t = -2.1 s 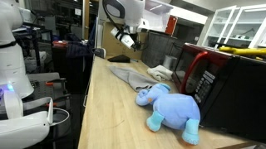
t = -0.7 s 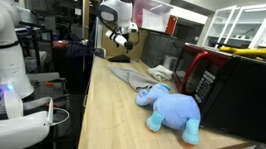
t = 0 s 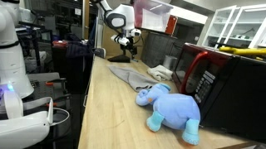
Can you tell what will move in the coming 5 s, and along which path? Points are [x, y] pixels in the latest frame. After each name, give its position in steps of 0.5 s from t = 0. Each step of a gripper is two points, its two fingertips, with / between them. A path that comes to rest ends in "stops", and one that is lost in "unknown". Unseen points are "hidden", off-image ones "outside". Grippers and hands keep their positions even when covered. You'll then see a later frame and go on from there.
gripper: [133, 59]/[125, 55] [133, 62]/[125, 59] [130, 67]/[123, 63] [130, 64]/[126, 62] [130, 66]/[130, 66] [130, 68]/[130, 68] [128, 68]/[128, 68] [128, 67]/[128, 67] [125, 66]/[125, 66] [126, 64]/[123, 62] [130, 62]/[123, 56]

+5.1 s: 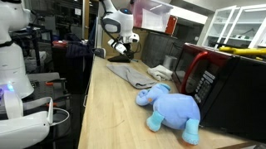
gripper: [129, 62]/[122, 56] [122, 55]/[113, 50] [117, 53]/[108, 49] [121, 55]/[112, 53] [120, 59]/[110, 58] [115, 57]/[107, 56] [115, 57]/[107, 57] [115, 61]/[107, 61] [113, 64]/[106, 63] [120, 66]/[113, 66] [121, 72]/[116, 71]

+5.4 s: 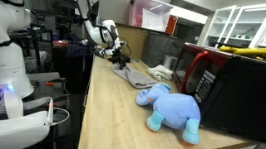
gray towel: [133, 76] [133, 75] [135, 75] [137, 76] [139, 78] [142, 79] stops
gripper: [122, 71]/[120, 70] [124, 65]/[123, 65] [129, 63]/[128, 63] [138, 63]/[137, 63] [144, 71]/[143, 70] [153, 80]/[152, 79] [162, 71]/[157, 68] [153, 59]/[147, 54] [147, 68]/[142, 65] [141, 74]/[140, 74] [131, 81]/[131, 81]

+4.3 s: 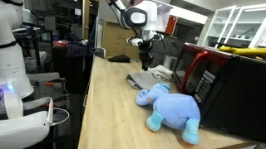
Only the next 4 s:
gray towel: [144, 80] [144, 80] [144, 79] [139, 79] [135, 77] stops
gripper: [146, 70]/[144, 69] [135, 79]/[135, 78] [130, 80]/[130, 80] [124, 75]/[124, 75] [115, 67]/[114, 66] [123, 55]/[116, 52] [133, 45]/[122, 41] [137, 33]/[126, 30] [139, 23]/[127, 21]

